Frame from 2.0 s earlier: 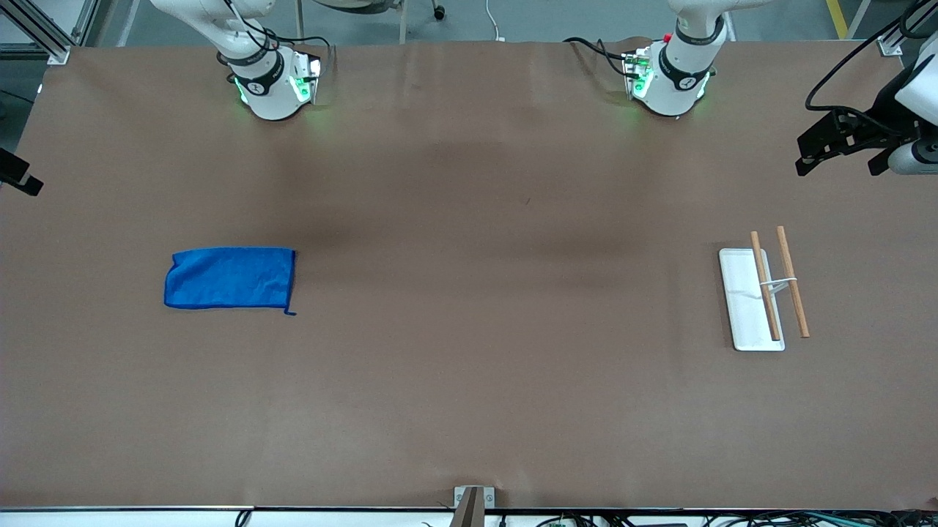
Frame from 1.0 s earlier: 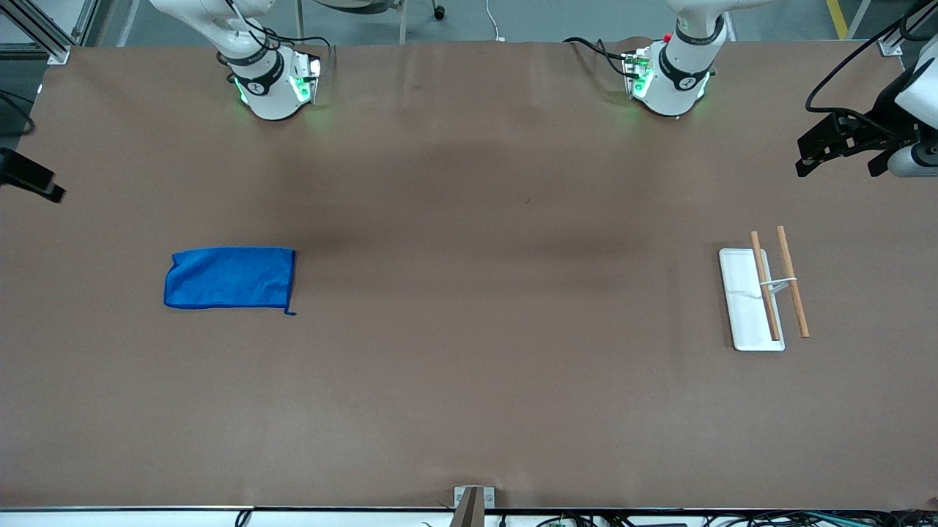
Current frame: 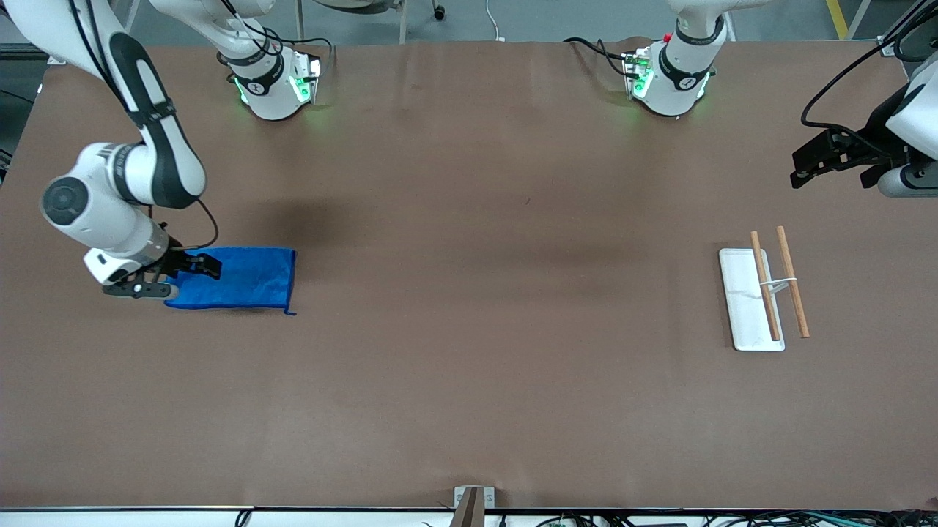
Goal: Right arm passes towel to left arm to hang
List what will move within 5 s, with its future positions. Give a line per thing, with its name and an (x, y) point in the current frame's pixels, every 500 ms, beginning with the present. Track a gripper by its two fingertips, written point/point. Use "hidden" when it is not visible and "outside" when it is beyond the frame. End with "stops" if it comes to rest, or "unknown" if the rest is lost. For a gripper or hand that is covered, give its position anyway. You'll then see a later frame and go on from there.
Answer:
blue towel: (230, 278) (230, 278) (230, 278) (230, 279) (226, 272) (221, 264) (308, 276) (432, 256) (507, 220) (543, 189) (562, 194)
robot's left gripper: (795, 183)/(858, 183) (798, 182)/(862, 182) (798, 182)/(863, 182) (798, 182)/(863, 182) (801, 182)/(865, 182) (801, 181)/(866, 182) (785, 179)/(848, 184) (667, 200)/(697, 226) (624, 219)/(624, 242) (595, 227)/(578, 240) (580, 216)/(560, 226)
robot's right gripper: (176, 274)/(216, 275) (196, 275)/(233, 275) (205, 276)/(240, 275) (216, 277)/(234, 277) (224, 271)/(226, 271) (207, 259)/(209, 259) (300, 270)/(301, 269) (426, 251)/(427, 250) (506, 214)/(507, 214) (543, 179)/(543, 179) (564, 186)/(565, 186)

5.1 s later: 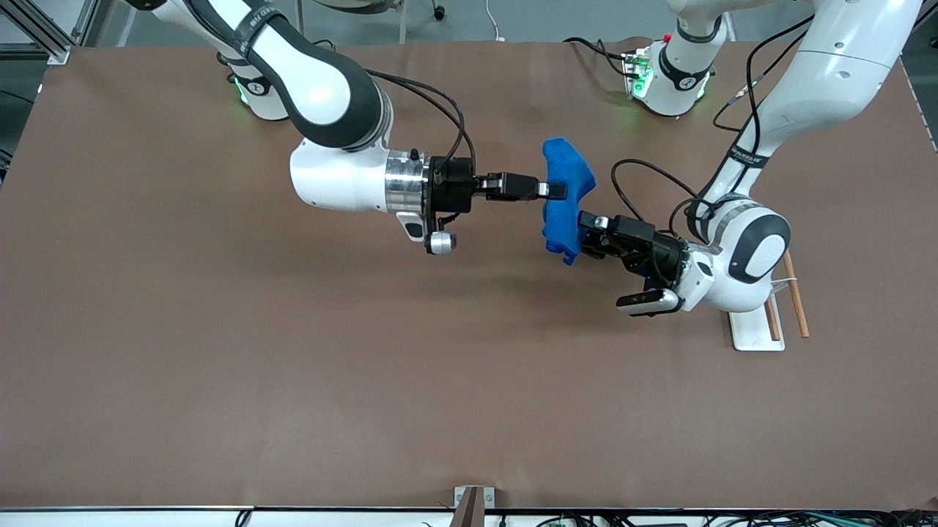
blue towel: (566, 198) (574, 204) (585, 218) (598, 241) (612, 263) (635, 275) (664, 279) (688, 283) (724, 275) (757, 274) (777, 276)
robot's left gripper: (580, 217)/(561, 226) (598, 218)/(584, 224) (597, 221)/(595, 222) (597, 231)/(596, 232) (602, 250)/(601, 250) (633, 251)/(633, 250) (669, 261)/(670, 261) (704, 267)/(706, 266) (746, 257)/(748, 256) (794, 251)/(795, 251) (822, 255)/(824, 255)
robot's right gripper: (567, 190)/(568, 190) (569, 193)/(569, 193) (569, 193)/(569, 193) (556, 207)/(560, 206) (455, 276)/(471, 271) (333, 311)/(360, 307) (224, 311)/(258, 310) (109, 284)/(156, 288) outside/(40, 230) outside/(15, 204) outside/(23, 209)

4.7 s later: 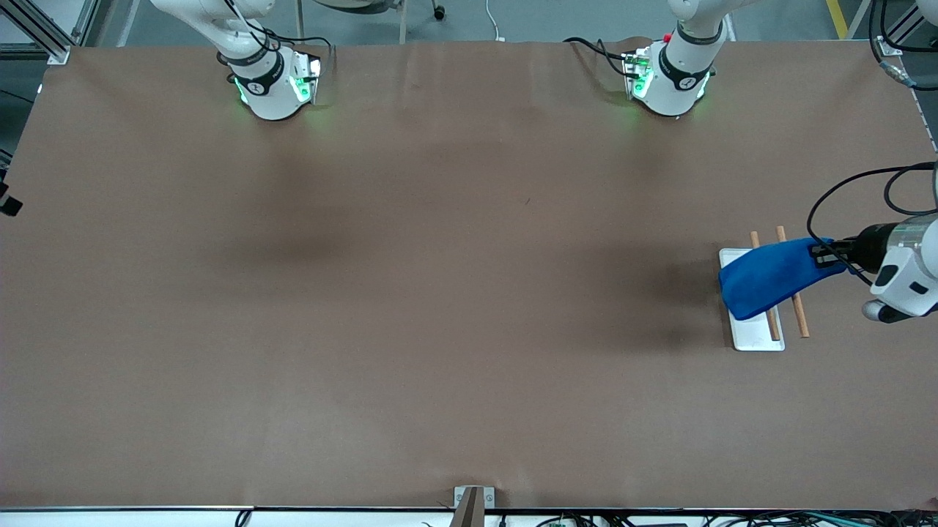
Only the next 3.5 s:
blue towel: (771, 275) (782, 277) (793, 279) (785, 280) (770, 281) stops
robot's left gripper: (810, 251)/(812, 251) (833, 259)/(835, 259) (855, 272)/(857, 272) (856, 281)/(880, 279) (877, 289)/(929, 287) (881, 271)/outside (852, 223)/(919, 222) (820, 192)/(888, 194)
robot's right gripper: outside/(16, 211) outside/(23, 196) outside/(23, 192) outside/(28, 189) outside/(30, 189) outside/(35, 190) outside/(37, 189) outside/(44, 188)

